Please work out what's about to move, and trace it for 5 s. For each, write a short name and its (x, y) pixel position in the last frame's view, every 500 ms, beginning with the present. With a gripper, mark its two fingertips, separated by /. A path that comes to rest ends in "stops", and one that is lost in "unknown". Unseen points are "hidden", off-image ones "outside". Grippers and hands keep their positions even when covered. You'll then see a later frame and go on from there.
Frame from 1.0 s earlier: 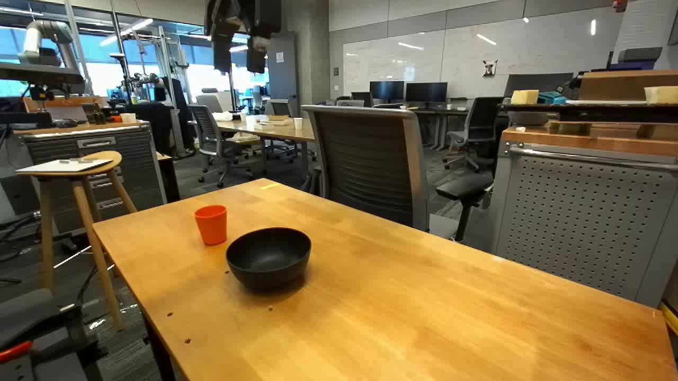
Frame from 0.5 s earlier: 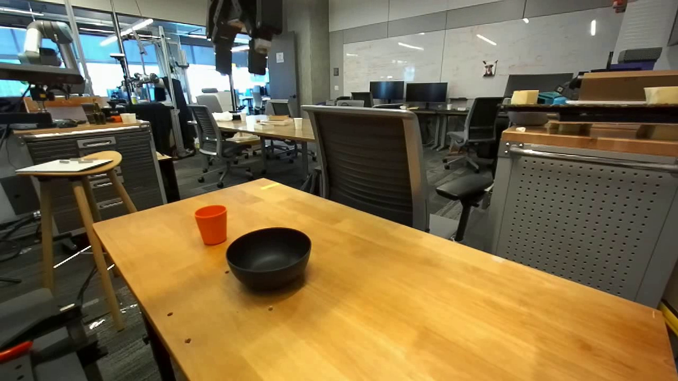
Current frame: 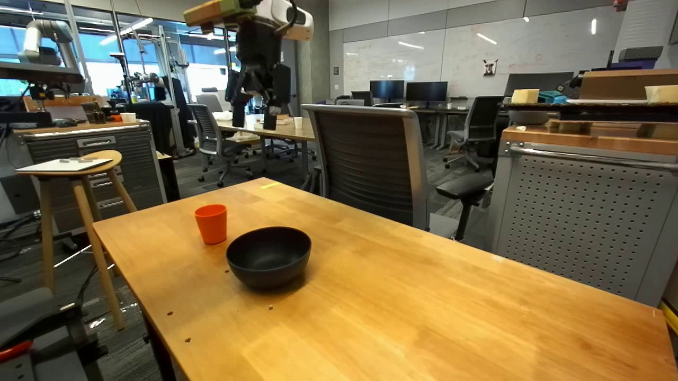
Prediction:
orange plastic cup: (212, 224) (212, 224) (212, 224) (212, 224) (212, 224) (211, 225) (218, 222) (249, 203) (283, 187) (272, 216) (261, 246)
gripper: (270, 130)/(241, 129) (262, 169)/(233, 163) (234, 192)/(204, 185) (227, 209)/(194, 205) (228, 214)/(195, 212) (224, 218)/(206, 218) (226, 220)/(223, 220) (262, 194)/(260, 195) (296, 172)/(294, 172) (269, 210)/(268, 210) (268, 243)/(267, 243)

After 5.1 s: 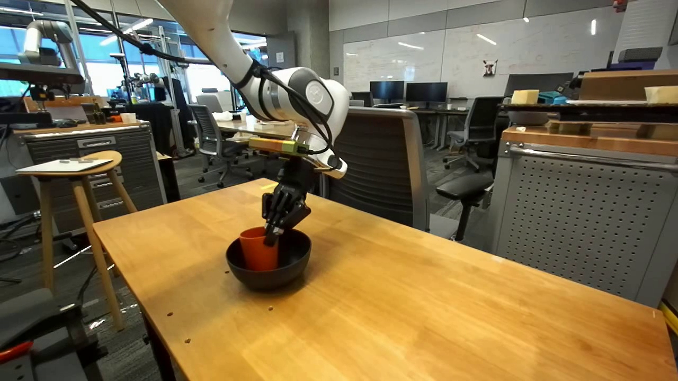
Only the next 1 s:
gripper: (269, 246)/(267, 245) (294, 215)/(276, 210) (312, 114)/(280, 123)

